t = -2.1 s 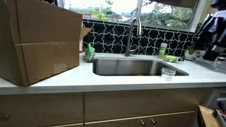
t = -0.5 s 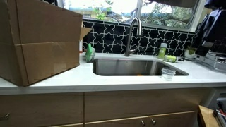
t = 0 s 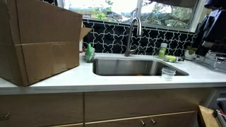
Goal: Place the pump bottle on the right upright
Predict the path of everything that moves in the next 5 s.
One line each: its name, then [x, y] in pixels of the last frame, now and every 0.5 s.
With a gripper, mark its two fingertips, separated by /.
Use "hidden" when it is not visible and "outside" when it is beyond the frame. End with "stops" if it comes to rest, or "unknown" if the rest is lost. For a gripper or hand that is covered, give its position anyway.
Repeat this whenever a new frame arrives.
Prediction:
gripper: [195, 48]/[199, 55] [195, 48]/[199, 55] [194, 48]/[198, 55] [190, 48]/[182, 50] [196, 55]/[184, 55] [195, 54]/[181, 53] [187, 55]/[173, 52] [187, 59]/[172, 56] [186, 59]/[172, 56] [184, 60]/[173, 57] [189, 62]/[181, 59]

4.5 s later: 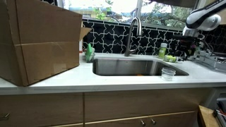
green pump bottle: [172, 59] [172, 59] [172, 59] [172, 59] [172, 59] [172, 59] [172, 59] [172, 59] [172, 59] [173, 59] [177, 58]
gripper: [185, 61]/[174, 57] [189, 62]/[181, 59] [188, 61]/[180, 57] [195, 59]/[187, 54] [195, 59]/[188, 54] [191, 57]/[185, 53] [188, 60]/[182, 56] [185, 62]/[181, 59] [183, 61]/[182, 60] [183, 60]/[182, 60] [189, 56]/[188, 55]

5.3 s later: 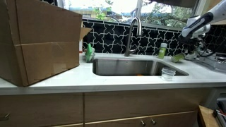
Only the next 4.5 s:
green pump bottle: [179, 57] [177, 56] [176, 55] [175, 55] [173, 55] stops
gripper: [190, 54]/[189, 53] [187, 50]/[186, 49] [185, 47]/[183, 47] [181, 46]/[180, 46] [179, 46]/[178, 45] [177, 46]/[175, 46] [181, 46]/[173, 44] [189, 41]/[179, 38] [191, 42]/[180, 39] [194, 41]/[183, 39]

